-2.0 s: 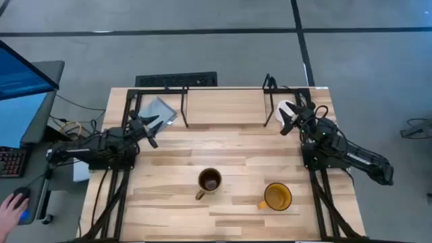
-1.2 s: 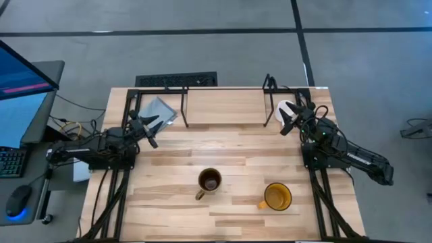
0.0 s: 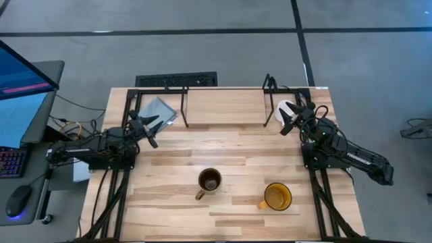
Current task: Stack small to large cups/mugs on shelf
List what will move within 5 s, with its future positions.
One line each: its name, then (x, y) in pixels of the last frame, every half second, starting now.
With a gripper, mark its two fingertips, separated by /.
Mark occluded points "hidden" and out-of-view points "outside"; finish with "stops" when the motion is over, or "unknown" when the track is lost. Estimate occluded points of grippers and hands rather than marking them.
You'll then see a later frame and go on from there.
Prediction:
robot's right gripper: (279, 108)/(286, 102) (279, 108)/(286, 102) (279, 108)/(286, 102) (279, 108)/(286, 102) (279, 108)/(286, 102) (279, 108)/(286, 102) (279, 108)/(286, 103) (283, 104)/(290, 98) (299, 94)/(306, 88) (312, 89)/(319, 83) (302, 84)/(309, 77)

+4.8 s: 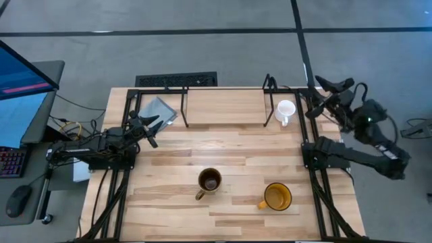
robot's right gripper: (307, 83)/(315, 76) (306, 77)/(313, 72) (305, 77)/(311, 75) (302, 88)/(308, 85) (295, 93)/(300, 91) (294, 102)/(299, 99) (289, 107)/(294, 106) (290, 109)/(295, 108) (299, 117)/(304, 115) (294, 108)/(299, 108) (292, 106)/(297, 106)

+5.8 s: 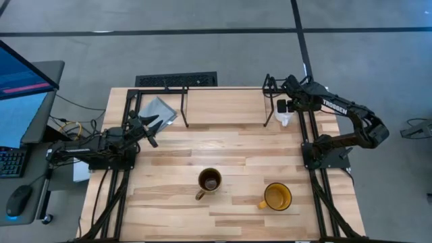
small white mug: (285, 112) (285, 112) (284, 112) (285, 113) (286, 112) (289, 110) (293, 98) (272, 86) (241, 91) (235, 103) (238, 105)
robot's right gripper: (291, 109)/(296, 109) (291, 109)/(295, 109) (290, 111)/(294, 111) (291, 109)/(292, 109) (290, 110)/(290, 110) (295, 104)/(295, 104) (303, 93)/(303, 93) (283, 79)/(283, 79) (250, 85)/(250, 85) (245, 98)/(245, 98) (250, 102)/(250, 102)

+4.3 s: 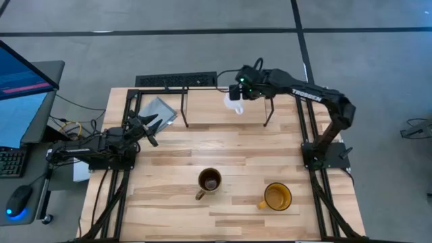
small white mug: (234, 101) (237, 106) (240, 104) (243, 102) (245, 101) (246, 101) (246, 101) (246, 101) (246, 101) (246, 101) hidden
robot's right gripper: (243, 95)/(243, 95) (246, 101)/(246, 101) (251, 99)/(251, 99) (251, 99)/(251, 99) (254, 99)/(254, 99) (253, 99)/(255, 99) (253, 98)/(255, 99) (253, 99)/(255, 99) (253, 88)/(256, 89) (250, 82)/(253, 81) (235, 114)/(236, 111)

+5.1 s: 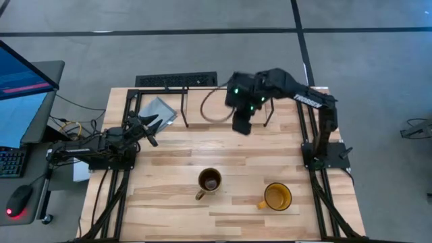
robot's right gripper: (234, 121)/(234, 119) (236, 144)/(236, 141) (259, 160)/(259, 157) (278, 163)/(277, 157) (274, 179)/(271, 167) (273, 187)/(271, 175) (279, 191)/(280, 180) (279, 192)/(286, 183) (282, 195)/(288, 189) (283, 191)/(284, 190) (279, 182)/(279, 181)

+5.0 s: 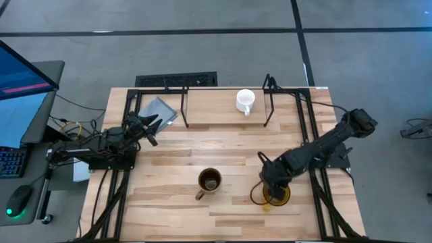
yellow mug: (275, 194) (268, 170) (256, 133) (244, 119) (232, 112) (224, 106) (224, 104) (226, 106) stops
robot's right gripper: (279, 182)/(279, 181) (270, 160)/(270, 160) (261, 123)/(261, 122) (240, 95)/(240, 94) (232, 95)/(232, 95) (227, 95)/(227, 94) (227, 93)/(227, 93) (224, 95)/(225, 94) stops

